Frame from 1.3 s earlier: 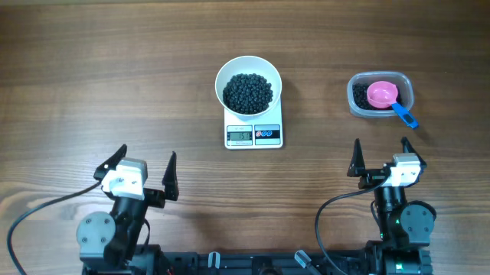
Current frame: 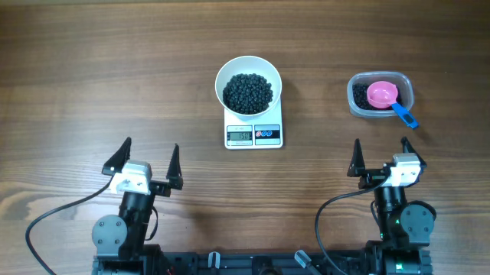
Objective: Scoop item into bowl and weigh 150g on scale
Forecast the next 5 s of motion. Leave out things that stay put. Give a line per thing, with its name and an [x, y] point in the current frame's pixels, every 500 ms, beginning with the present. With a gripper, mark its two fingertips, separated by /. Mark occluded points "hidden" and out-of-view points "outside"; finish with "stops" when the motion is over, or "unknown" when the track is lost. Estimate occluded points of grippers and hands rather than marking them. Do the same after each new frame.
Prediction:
robot's left gripper: [131, 138]/[175, 145] [127, 136]/[171, 141] [124, 138]/[167, 139] [124, 144]/[163, 141] [126, 147]/[166, 144] [127, 146]/[166, 144] [133, 145]/[172, 145] stops

